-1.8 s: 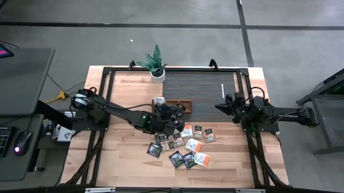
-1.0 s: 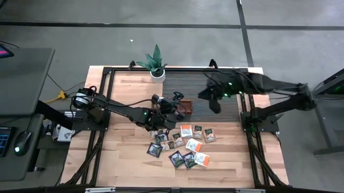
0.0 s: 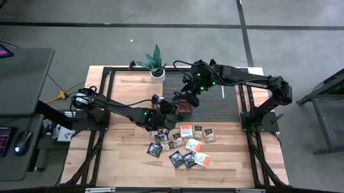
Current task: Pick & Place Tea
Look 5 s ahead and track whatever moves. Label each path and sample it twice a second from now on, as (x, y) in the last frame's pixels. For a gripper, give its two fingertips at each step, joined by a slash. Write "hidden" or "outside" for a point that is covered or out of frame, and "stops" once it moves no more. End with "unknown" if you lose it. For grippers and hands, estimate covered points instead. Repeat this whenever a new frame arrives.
dark tea bag: (177, 96) (177, 96) (177, 96) (177, 96) (176, 99) (174, 100) (173, 100) (172, 100) (171, 104) stops
robot's left gripper: (178, 96)/(178, 96) (178, 96)/(178, 96) (177, 97)/(179, 98) (164, 93)/(171, 98) (141, 88)/(150, 92) (138, 93)/(145, 96) (145, 103)/(151, 108) (145, 104)/(151, 108) (145, 104)/(151, 109) (146, 108)/(151, 113) (149, 121)/(153, 126)
robot's right gripper: (179, 99)/(180, 92) (179, 97)/(180, 95) (180, 96)/(180, 96) (182, 96)/(182, 96) (181, 97)/(181, 97) (177, 100)/(177, 100) (177, 100)/(177, 100) (174, 100)/(174, 100) (174, 101)/(174, 98) (175, 102)/(175, 98) (174, 116)/(173, 112)

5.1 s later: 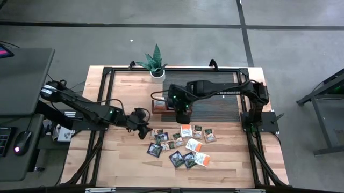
robot's left gripper: (150, 125)/(153, 130) (144, 139)/(146, 145) (146, 146)/(150, 151) (146, 148)/(150, 152) (146, 147)/(151, 151) stops
robot's right gripper: (175, 117)/(175, 113) (178, 129)/(178, 124) (173, 152)/(174, 148) (170, 157)/(172, 154) (166, 155)/(169, 155) (166, 154)/(169, 154) (164, 155)/(167, 155) (159, 158)/(162, 157) (161, 154)/(164, 153) stops

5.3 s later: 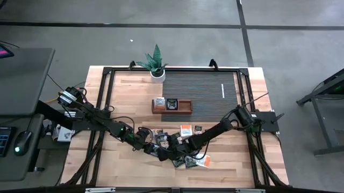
dark tea bag: (155, 150) (155, 150) (155, 150) (155, 151) (156, 151) (156, 151) (156, 151) (156, 151) (155, 151) (156, 148) (173, 132)
robot's left gripper: (148, 149)/(153, 151) (148, 149)/(153, 152) (148, 150)/(153, 152) (148, 149)/(153, 152) (149, 150)/(153, 153) (149, 151)/(154, 154) (149, 151)/(154, 154) (150, 151)/(154, 153) (150, 151)/(154, 154) (152, 148)/(155, 152) (149, 142)/(152, 146)
robot's right gripper: (161, 152)/(165, 151) (161, 151)/(164, 151) (160, 151)/(164, 151) (160, 151)/(163, 150) (160, 151)/(163, 151) (160, 151)/(163, 151) (160, 151)/(163, 150) (161, 150)/(162, 150) (161, 152)/(161, 152) (161, 149)/(161, 149) (176, 131)/(176, 131)

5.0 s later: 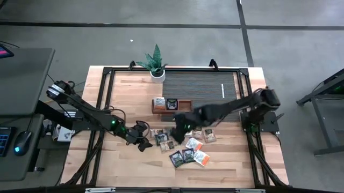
dark tea bag: (173, 132) (173, 114) (174, 96) (170, 102) (170, 103) (171, 103) hidden hidden hidden (173, 105) (173, 105)
robot's right gripper: (176, 131)/(176, 131) (182, 99)/(182, 99) (180, 94)/(180, 94) (177, 100)/(177, 100) (176, 102)/(176, 102) (176, 103)/(176, 101) (174, 100)/(175, 96) (172, 102)/(173, 99) (171, 115)/(172, 113) (167, 132)/(167, 132) (168, 137)/(168, 137)

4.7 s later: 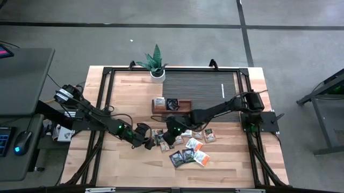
dark tea bag: (162, 138) (162, 138) (162, 138) (161, 138) (161, 138) (161, 138) (161, 138) (162, 138) (165, 133) (169, 120) (174, 105)
robot's left gripper: (150, 143)/(155, 145) (152, 143)/(158, 144) (153, 141)/(158, 141) (153, 141)/(158, 141) (154, 141)/(159, 141) (155, 141)/(160, 141) (158, 141)/(158, 141) (159, 142)/(159, 142) (161, 135)/(161, 135) (161, 121)/(161, 121) (166, 106)/(166, 106)
robot's right gripper: (167, 136)/(167, 136) (168, 138)/(168, 138) (168, 137)/(168, 137) (167, 137)/(167, 137) (168, 137)/(168, 137) (167, 137)/(167, 137) (167, 137)/(167, 137) (164, 133)/(164, 133) (184, 120)/(184, 120) (201, 121)/(201, 121) (221, 116)/(221, 116)

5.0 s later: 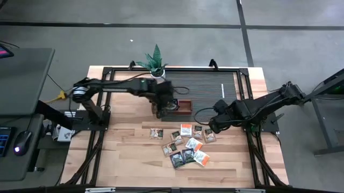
robot's left gripper: (166, 106)/(166, 106) (171, 100)/(171, 100) (169, 102)/(169, 102) (169, 102)/(169, 102) (168, 103)/(168, 103) (168, 102)/(168, 102) (170, 101)/(170, 102) (169, 99)/(169, 105) (172, 117)/(172, 117) (186, 137)/(186, 137) (188, 142)/(188, 142)
robot's right gripper: (221, 116)/(221, 116) (222, 121)/(222, 121) (222, 124)/(222, 124) (222, 124)/(222, 124) (221, 124)/(221, 124) (220, 124)/(220, 124) (220, 124)/(220, 124) (219, 124)/(219, 124) (215, 128)/(215, 128) (211, 149)/(211, 149) (202, 162)/(202, 162)

